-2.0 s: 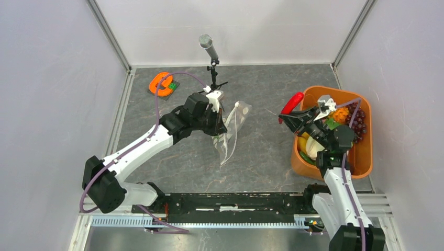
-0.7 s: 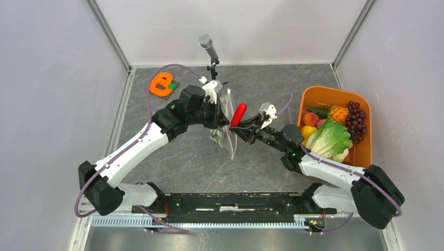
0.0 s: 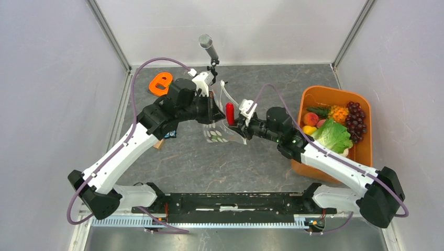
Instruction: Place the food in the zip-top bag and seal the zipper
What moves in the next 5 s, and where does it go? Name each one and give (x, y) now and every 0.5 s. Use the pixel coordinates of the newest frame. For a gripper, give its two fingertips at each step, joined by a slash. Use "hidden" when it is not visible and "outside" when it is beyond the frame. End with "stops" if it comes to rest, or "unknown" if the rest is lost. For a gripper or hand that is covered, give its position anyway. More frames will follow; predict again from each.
red chili pepper: (230, 114) (226, 123) (223, 130) (222, 131) (221, 133) stops
orange-red peach: (311, 119) (311, 119) (311, 119) hidden (311, 119) (311, 119) (310, 120) (309, 120) (312, 115) (311, 102) (283, 104)
robot's right gripper: (229, 125)/(231, 123) (227, 125)/(233, 117) (230, 122)/(239, 110) (283, 99)/(301, 98) (304, 108)/(322, 110) (308, 115)/(323, 117) (308, 113)/(325, 116) (304, 117)/(315, 118) (309, 111)/(321, 113) (307, 100)/(318, 101) (281, 101)/(289, 97)

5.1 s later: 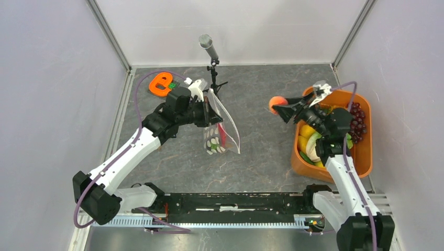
red chili pepper: (221, 135) (223, 135) (225, 137) (223, 135) (227, 133) (223, 132) (228, 134) (219, 138) (212, 139) stops
orange-red peach: (278, 105) (245, 123) (233, 124) (236, 120) (233, 116) (232, 114) (231, 117) (230, 141) stops
robot's left gripper: (222, 120)/(222, 120) (224, 120)/(224, 120) (224, 121)/(224, 121) (227, 121)/(227, 121) (228, 120)/(228, 120) (228, 119)/(228, 119) (228, 119)/(228, 119) (223, 118)/(223, 118) (212, 115)/(212, 115) stops
robot's right gripper: (274, 105)/(281, 99) (243, 125)/(247, 116) (228, 128)/(234, 118) (231, 124)/(239, 115) (228, 120)/(237, 111) (226, 119)/(236, 111) (224, 115)/(235, 107) (221, 116)/(232, 107) (245, 105)/(262, 96) (300, 105)/(320, 109) (322, 128)/(343, 139)

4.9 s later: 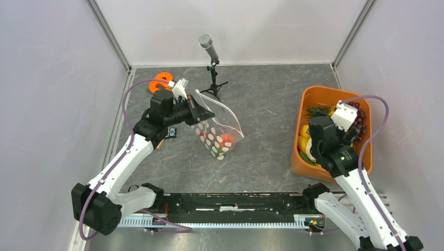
green lettuce head: (330, 140) (330, 141) (329, 105) (324, 106) (320, 108) (316, 109) (316, 109) (316, 109) (315, 109) (314, 108) (310, 105)
robot's right gripper: (320, 125)/(342, 135) (325, 134)/(333, 139) (334, 104)/(335, 104) (324, 105)/(342, 110) (328, 132)/(338, 139) (316, 124)/(328, 129) (317, 123)/(331, 129) (326, 123)/(340, 129) (325, 127)/(337, 132) (317, 120)/(331, 125) (312, 117)/(328, 122)

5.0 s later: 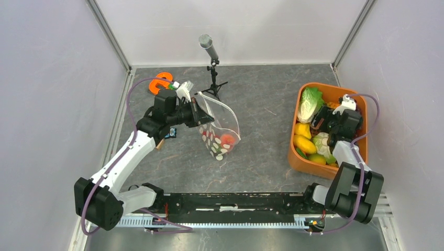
pink peach: (320, 124) (316, 122) (312, 120) (316, 111) (306, 104) (265, 107) (231, 112) (222, 116) (219, 114) (217, 113) (215, 116)
green lettuce head: (310, 105) (305, 103) (300, 102) stops
purple grape bunch: (351, 118) (346, 114) (340, 112) stops
small toy pineapple: (330, 110) (325, 107) (320, 106) stops
robot's right gripper: (312, 117)/(328, 122) (306, 116)/(320, 119) (302, 115)/(314, 116) (313, 113)/(327, 116) (303, 101)/(315, 101) (262, 111)/(268, 104) (228, 116)/(234, 104) (219, 121)/(227, 111) (216, 120)/(225, 110) (211, 119)/(222, 107) (211, 119)/(224, 106)

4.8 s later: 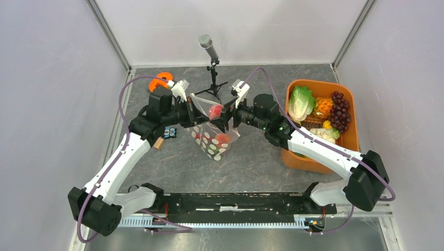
pink peach: (216, 112) (211, 124) (205, 136) stops
yellow lemon: hidden hidden hidden (294, 128) (294, 128) (294, 128) hidden hidden hidden (307, 111) (313, 108)
green lettuce head: (300, 103) (300, 103) (300, 103) (300, 103) (300, 103) (300, 103) (300, 103) (301, 102) (301, 102) (302, 102) (302, 112)
robot's right gripper: (211, 120)/(223, 106) (215, 118)/(227, 106) (229, 111)/(244, 101) (277, 100)/(292, 99) (300, 116)/(313, 118) (289, 125)/(303, 127) (288, 122)/(301, 124) (293, 121)/(306, 122) (299, 122)/(312, 124) (302, 115)/(316, 117) (312, 106)/(327, 108)

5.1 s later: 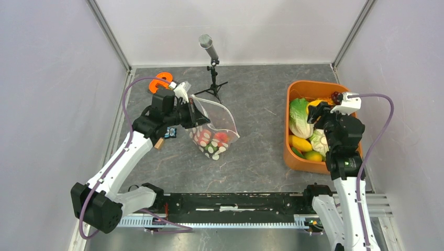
yellow lemon: (316, 107) (294, 104) (254, 115) (236, 116) (225, 116) (225, 117) (221, 120) (215, 137) stops
robot's right gripper: (312, 106)/(327, 108) (290, 103)/(302, 101) (255, 114)/(261, 108) (234, 119)/(237, 110) (225, 116)/(229, 110) (223, 116)/(231, 111) (217, 118)/(228, 111) (220, 115)/(232, 105) (261, 107)/(281, 103) (315, 116)/(333, 120) (329, 117)/(346, 123)

